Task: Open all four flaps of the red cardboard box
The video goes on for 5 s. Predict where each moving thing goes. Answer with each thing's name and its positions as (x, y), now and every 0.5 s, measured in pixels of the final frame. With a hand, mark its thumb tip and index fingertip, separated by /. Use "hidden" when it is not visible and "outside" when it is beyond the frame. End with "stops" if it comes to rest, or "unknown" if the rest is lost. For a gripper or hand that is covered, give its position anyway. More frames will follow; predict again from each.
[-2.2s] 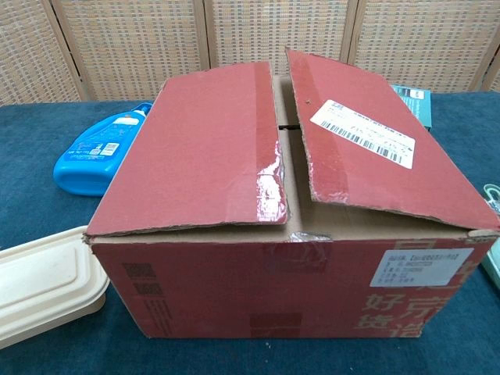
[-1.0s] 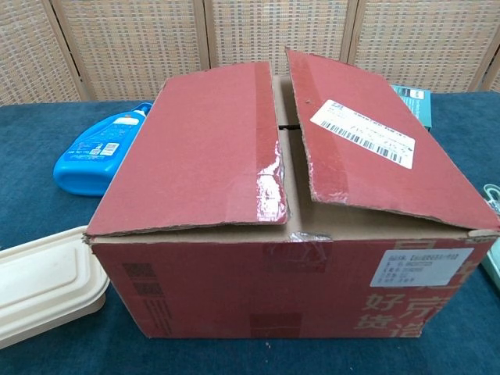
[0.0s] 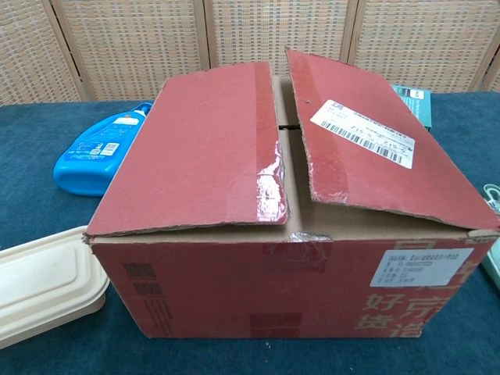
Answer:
red cardboard box: (286, 200) (286, 200) (286, 200) (286, 200) (286, 200) (287, 200) (288, 199) (294, 193) (307, 180) (304, 186) (299, 195)
right robot hand: outside (397, 0)/(331, 32) (346, 22)/(286, 74) (328, 47)/(281, 98) (325, 63)/(289, 115) (332, 56)/(301, 111) (347, 28)/(316, 83) (366, 0)/(330, 52) outside outside outside

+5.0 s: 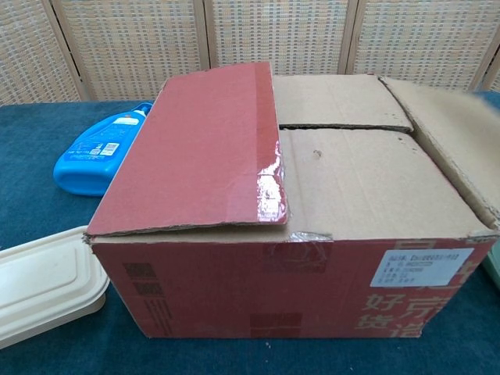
red cardboard box: (299, 195) (288, 201) (288, 201) (288, 201) (288, 201) (288, 201) (288, 201) (288, 201) (287, 199) (277, 193) (264, 185)
left robot hand: outside outside (6, 62)/(47, 37) (60, 14)/(157, 19) (167, 12)/(249, 60) (230, 41)/(288, 101) (266, 76)/(303, 132) (256, 78)/(282, 136) (235, 45)/(261, 105) outside outside

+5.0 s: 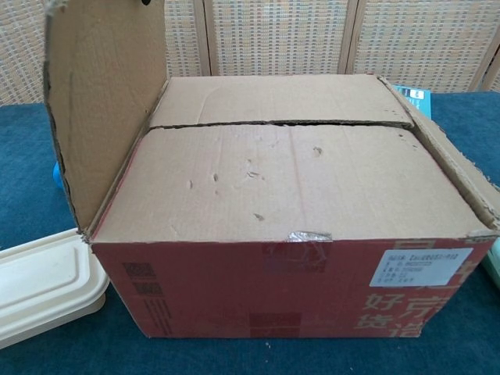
red cardboard box: (264, 185) (254, 188) (264, 200) (276, 202) (276, 202) (276, 202) (276, 202) (275, 200) (276, 192) (277, 184) (277, 178)
left robot hand: outside outside (32, 25)/(74, 26) (103, 66)/(137, 38) (136, 103)/(174, 42) (162, 130)/(205, 49) (174, 131)/(212, 52) (178, 121)/(211, 39) (177, 75)/(206, 11) (180, 36)/(202, 0) (186, 12)/(199, 0)

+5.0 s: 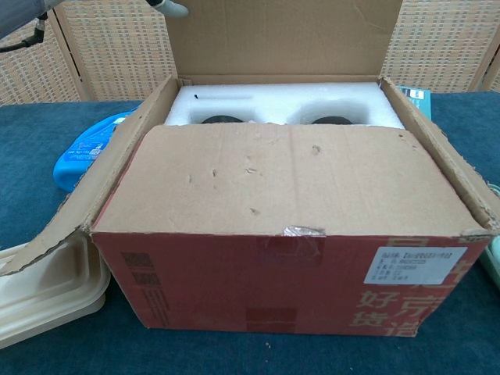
red cardboard box: (277, 178) (276, 189) (275, 198) (275, 198) (275, 198) (275, 198) (275, 198) (275, 198) (276, 197) (278, 188) (277, 172)
left robot hand: (186, 12)/(199, 0) (174, 16)/(191, 0) (172, 28)/(191, 1) (152, 44)/(175, 18) (158, 33)/(174, 78) (170, 63)/(181, 103) (185, 93)/(190, 123) (187, 99)/(188, 125) (181, 74)/(185, 110) (165, 16)/(182, 68) (156, 0)/(180, 43)

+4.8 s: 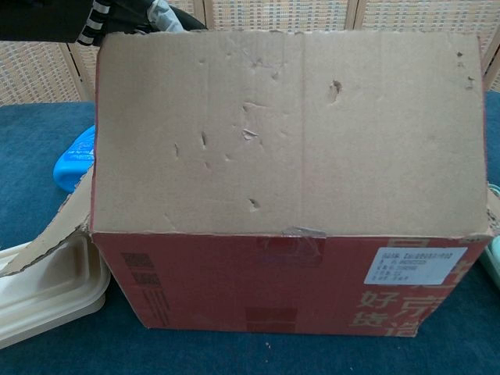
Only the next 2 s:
red cardboard box: (280, 178) (273, 162) (265, 177) (271, 232) (277, 230)
left robot hand: (156, 0)/(180, 43) outside (56, 11)/(111, 49) (2, 53)/(90, 100) (12, 48)/(111, 77)

